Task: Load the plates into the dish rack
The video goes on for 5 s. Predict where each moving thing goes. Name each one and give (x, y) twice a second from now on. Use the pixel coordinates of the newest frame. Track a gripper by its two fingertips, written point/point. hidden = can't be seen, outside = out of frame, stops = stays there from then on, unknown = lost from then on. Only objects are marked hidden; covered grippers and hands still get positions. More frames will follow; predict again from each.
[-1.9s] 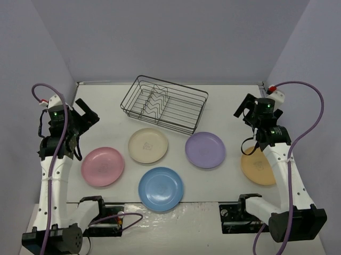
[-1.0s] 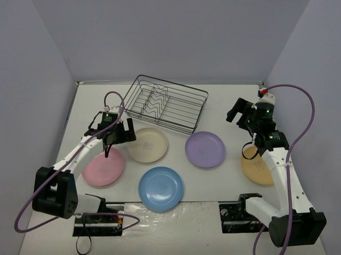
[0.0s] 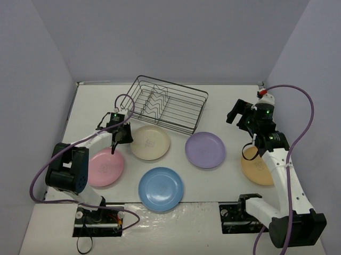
cream plate: (150, 142) (146, 140) (149, 128) (147, 122) (145, 116) (149, 104) (157, 87) (163, 74) (164, 70) (159, 74) (159, 78)
robot's left gripper: (131, 140)/(132, 140) (125, 133)/(126, 133) (127, 123)/(128, 123) (125, 121)/(126, 121) (123, 118)/(124, 118) (119, 116)/(138, 113) (102, 115)/(122, 107) (91, 120)/(109, 110) stops
robot's right gripper: (229, 114)/(248, 121) (222, 116)/(241, 121) (172, 125)/(187, 119) (163, 121)/(169, 118) (166, 110)/(168, 110) (170, 94)/(171, 93) (174, 69)/(175, 69) (168, 68)/(169, 67) (170, 60)/(171, 60) (167, 64)/(167, 63) (166, 69)/(166, 68)

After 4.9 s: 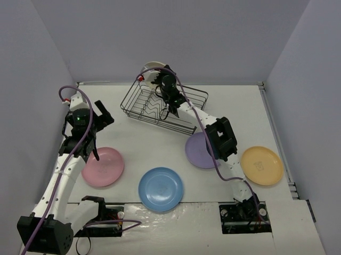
cream plate: (159, 77) (159, 83) (159, 86) stops
pink plate: (103, 167) (103, 167) (103, 167) (103, 167) (103, 167) (103, 167) (103, 166) (113, 154) (139, 143) (161, 138) (165, 137)
robot's left gripper: (90, 122)/(109, 113) (90, 122)/(109, 113) (92, 129)/(109, 118) (81, 153)/(96, 136) (81, 190)/(91, 170) (88, 194)/(93, 177) (90, 187)/(93, 180) (92, 177)/(93, 175) (121, 138)/(122, 138) (140, 139)/(142, 139) (142, 134)/(143, 134)
robot's right gripper: (166, 66)/(167, 66) (165, 75)/(166, 74) (161, 83)/(169, 71) (167, 70)/(188, 59) (197, 88)/(219, 86) (208, 86)/(231, 87) (215, 86)/(238, 88) (219, 87)/(243, 90) (170, 114)/(188, 105) (166, 121)/(181, 111) (178, 132)/(185, 127)

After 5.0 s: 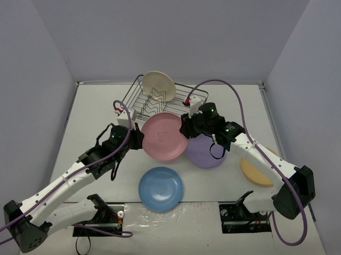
pink plate: (165, 137) (166, 119) (166, 89) (161, 82) (157, 86) (157, 88) stops
blue plate: (161, 189) (161, 189) (161, 189) (161, 189) (161, 189) (161, 189) (161, 189) (161, 189) (161, 189) (161, 189) (166, 174)
robot's left gripper: (142, 134)/(143, 134) (128, 130)/(148, 130) (106, 138)/(125, 130) (103, 145)/(122, 137) (105, 149)/(123, 141) (105, 149)/(124, 141) (107, 150)/(126, 142) (114, 154)/(132, 147) (128, 174)/(147, 173) (139, 183)/(148, 184) (147, 173)/(149, 174)
robot's right gripper: (180, 131)/(184, 128) (187, 116)/(188, 116) (185, 73)/(186, 72) (171, 78)/(171, 78) (167, 77)/(168, 77) (164, 85)/(164, 84) (163, 89)/(172, 80) (164, 77)/(181, 67) (203, 86)/(227, 87) (214, 114)/(236, 119) (203, 135)/(224, 135)

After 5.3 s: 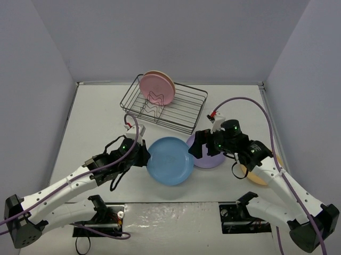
blue plate: (170, 161) (169, 158) (169, 157) (177, 125) (169, 94) (159, 81) (157, 86) (154, 92) stops
robot's left gripper: (149, 155)/(150, 155) (147, 152)/(149, 152) (143, 149)/(151, 151) (127, 146)/(148, 146) (114, 148)/(134, 143) (113, 148)/(132, 141) (113, 148)/(132, 142) (113, 149)/(132, 143) (113, 149)/(132, 143) (116, 150)/(134, 144) (129, 151)/(147, 149)
robot's right gripper: (189, 151)/(205, 145) (184, 154)/(192, 151) (187, 151)/(188, 151) (199, 125)/(201, 125) (191, 82)/(193, 81) (172, 74)/(173, 73) (167, 79)/(168, 78) (163, 84)/(163, 83) (162, 90)/(170, 82) (161, 83)/(179, 72) (226, 97)/(248, 103)

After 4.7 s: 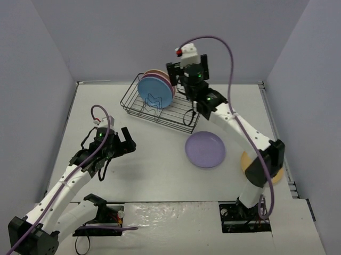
purple plate: (205, 150) (205, 150) (205, 150) (205, 150) (208, 147) (230, 116) (177, 87) (154, 86) (146, 91) (149, 88) (150, 93)
robot's left gripper: (117, 150)/(135, 144) (139, 152)/(157, 152) (151, 150)/(169, 150) (150, 148)/(168, 148) (142, 145)/(161, 144) (126, 144)/(145, 140) (113, 146)/(132, 139) (107, 150)/(126, 142) stops
robot's right gripper: (176, 72)/(199, 67) (238, 115)/(259, 123) (225, 139)/(241, 148) (218, 150)/(229, 156) (221, 152)/(222, 153) (261, 114)/(262, 115) (203, 76)/(205, 75) (157, 77)/(157, 76) (148, 82)/(148, 81) (150, 78)/(150, 77) (152, 83)/(153, 82)

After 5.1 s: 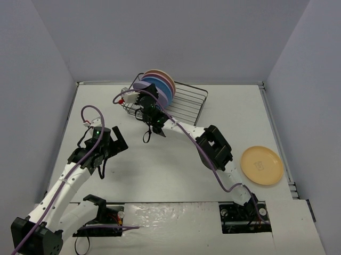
orange plate: (262, 165) (262, 165) (262, 165) (262, 165) (262, 165) (262, 165) (262, 165) (261, 165) (259, 159) (261, 151) (253, 101)
robot's left gripper: (107, 152)/(125, 144) (107, 153)/(125, 144) (108, 153)/(126, 144) (116, 147)/(133, 139) (119, 146)/(136, 139) (120, 145)/(137, 139) (126, 146)/(143, 140) (127, 145)/(143, 139) (123, 142)/(140, 136) (119, 142)/(137, 135) (117, 142)/(134, 135)
robot's right gripper: (153, 85)/(153, 84) (154, 89)/(157, 83) (151, 88)/(162, 75) (248, 81)/(271, 91) (260, 136)/(279, 148) (262, 144)/(279, 155) (280, 160)/(289, 178) (272, 164)/(280, 180) (271, 166)/(275, 175) (271, 166)/(272, 168) (270, 113)/(272, 114)

